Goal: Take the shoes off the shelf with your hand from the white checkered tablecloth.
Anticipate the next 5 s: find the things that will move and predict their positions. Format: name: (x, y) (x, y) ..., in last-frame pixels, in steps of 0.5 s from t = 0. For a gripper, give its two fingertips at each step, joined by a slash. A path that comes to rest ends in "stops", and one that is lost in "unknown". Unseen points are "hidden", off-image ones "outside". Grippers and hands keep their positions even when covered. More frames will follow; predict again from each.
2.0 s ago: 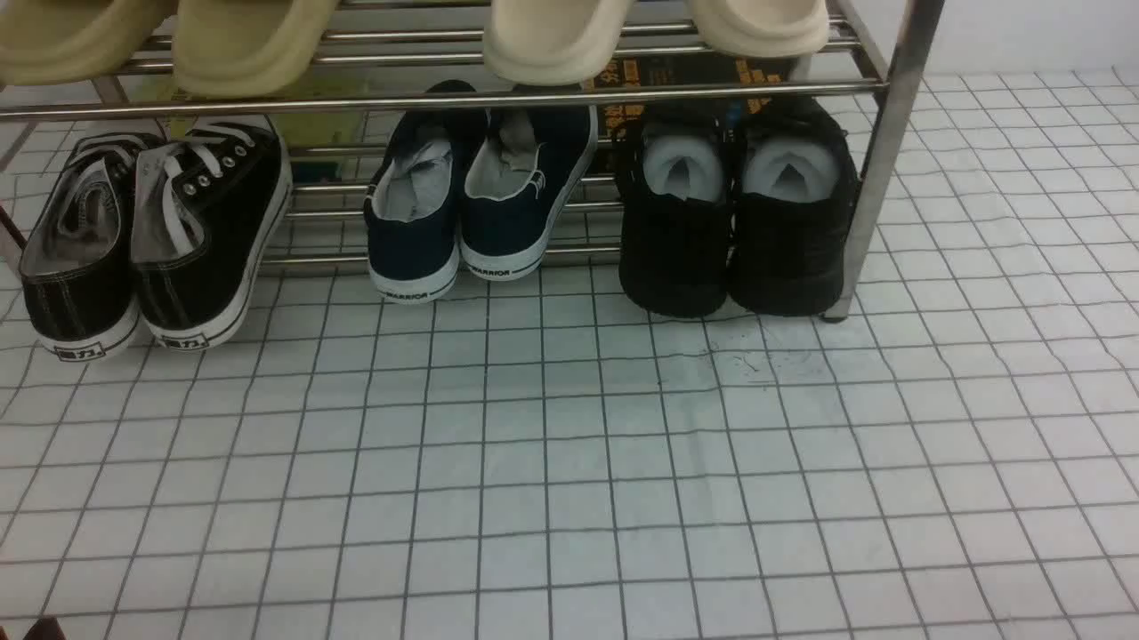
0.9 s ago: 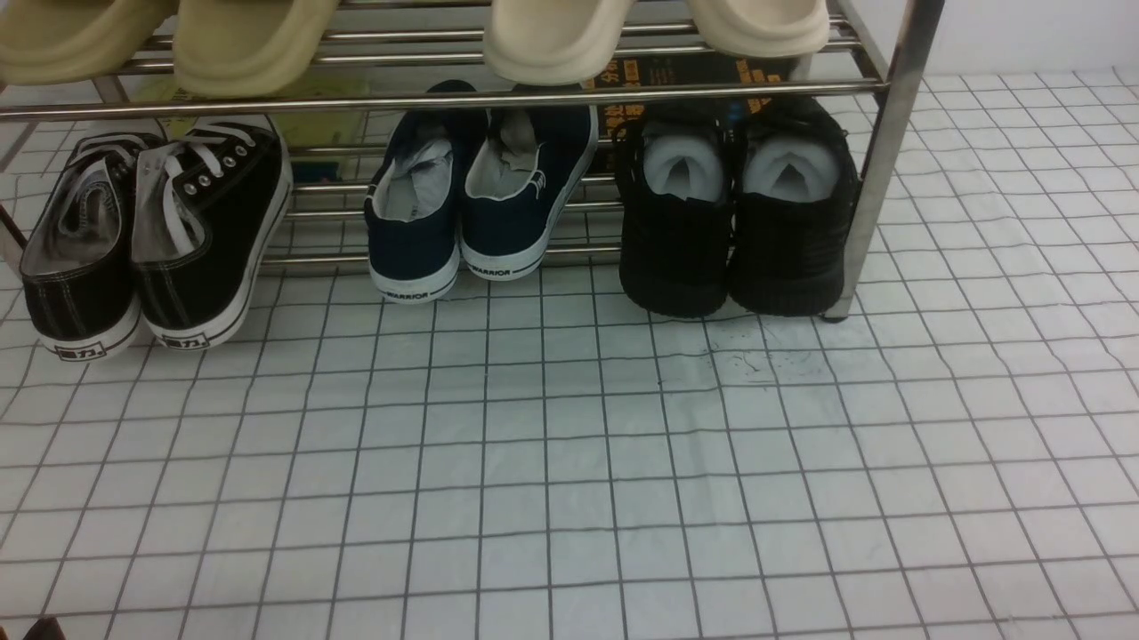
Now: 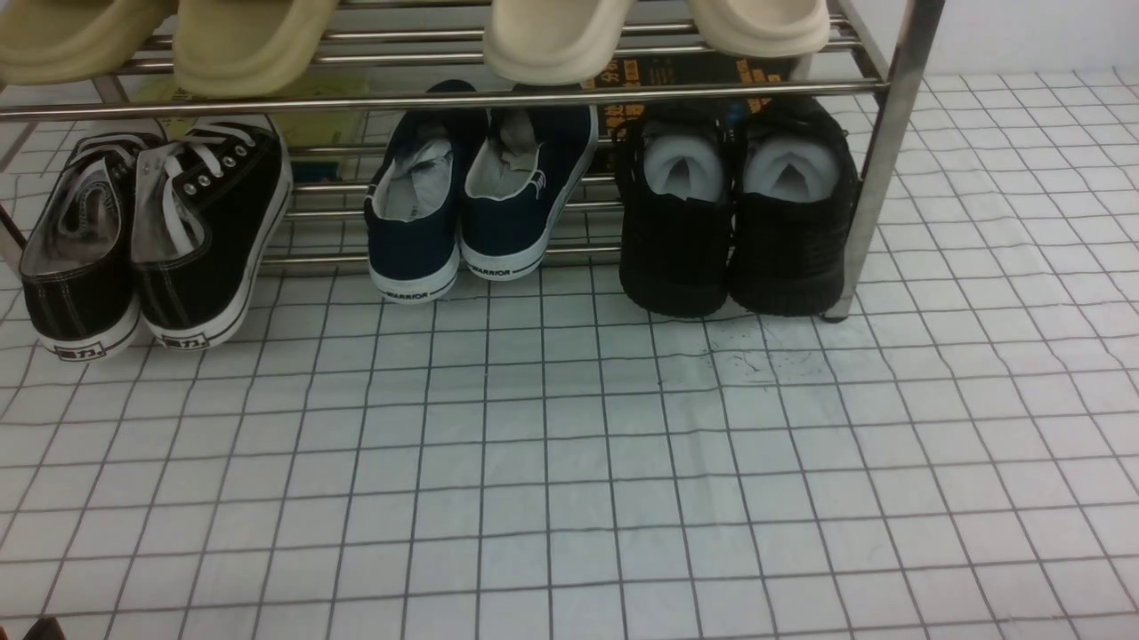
black knit sneaker: (676, 206) (676, 206) (676, 206) (676, 207) (676, 211) (676, 214) (673, 287) (669, 377) (689, 359) (667, 450) (667, 450)
robot's right gripper: outside outside (914, 531)/(943, 531) (656, 258)/(706, 248) (626, 201)/(676, 181) (642, 230)/(663, 220) (637, 249)/(640, 248) (640, 391)/(643, 388) (664, 388)/(667, 384) (639, 455)/(676, 420) (744, 249)/(751, 245)

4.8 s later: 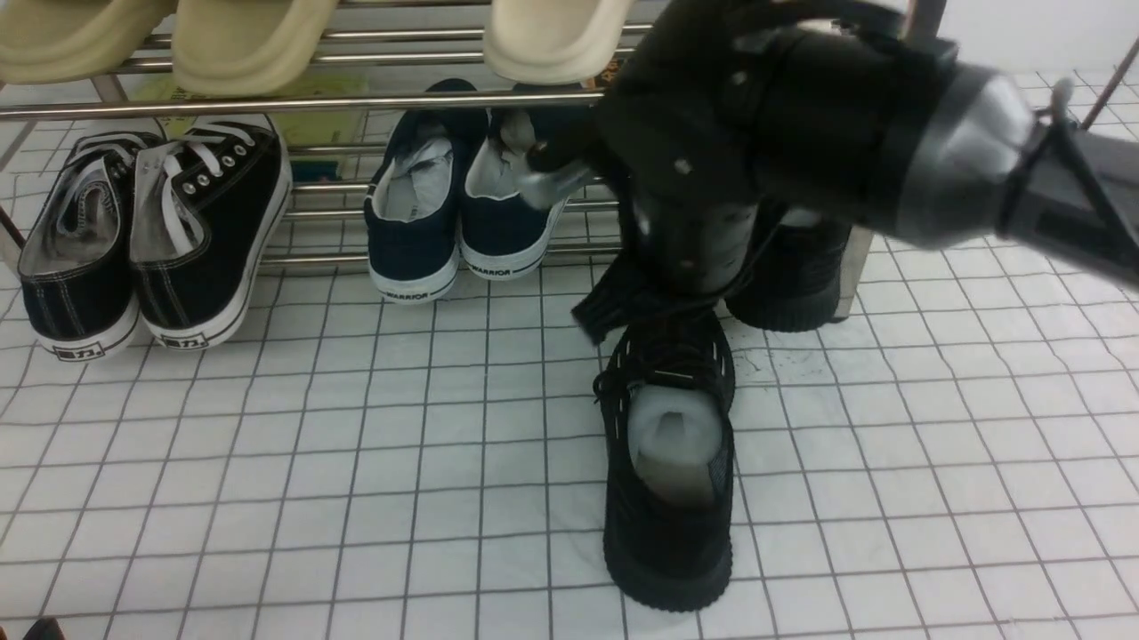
black knit sneaker: (788, 217) (788, 217) (822, 271) (856, 326) (890, 380) (868, 392) (846, 403) (824, 414) (817, 432) (811, 450) (808, 457)
robot's right gripper: (690, 303)/(692, 301) (748, 214)/(799, 193) (728, 242)/(753, 230) (781, 262)/(784, 261) (844, 402)/(847, 401) (788, 381)/(792, 380) (787, 441)/(791, 439) (771, 450)/(776, 446) (768, 434)/(816, 407) (999, 244)/(999, 244) (1033, 485)/(1033, 484)

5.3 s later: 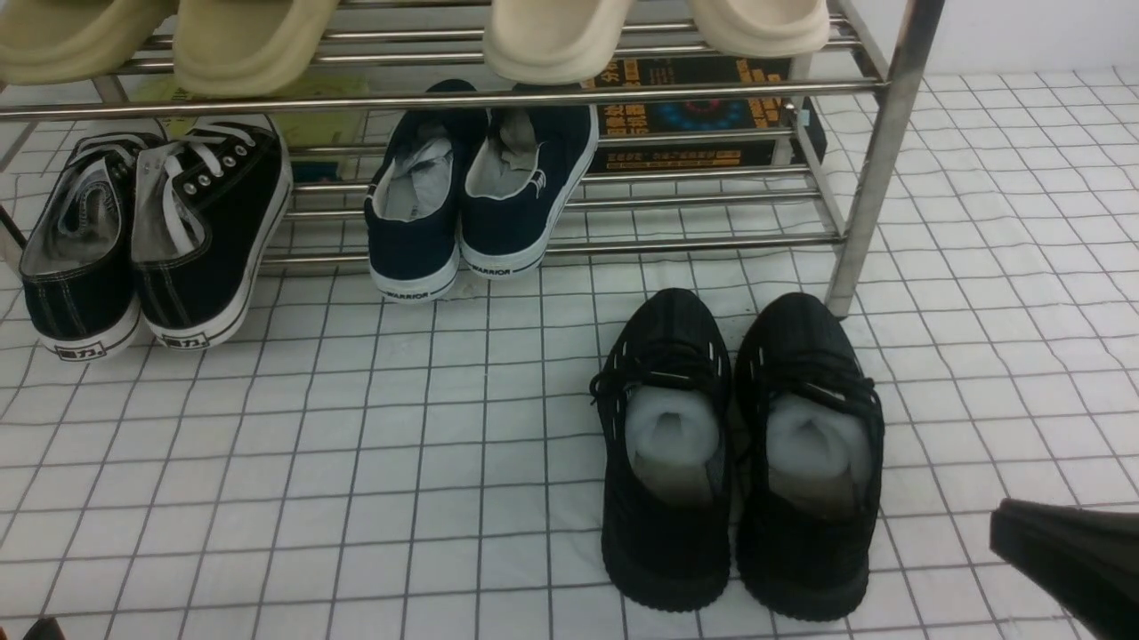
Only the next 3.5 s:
robot's right gripper: (993, 536)/(994, 535) (988, 571)/(989, 569) outside outside stops

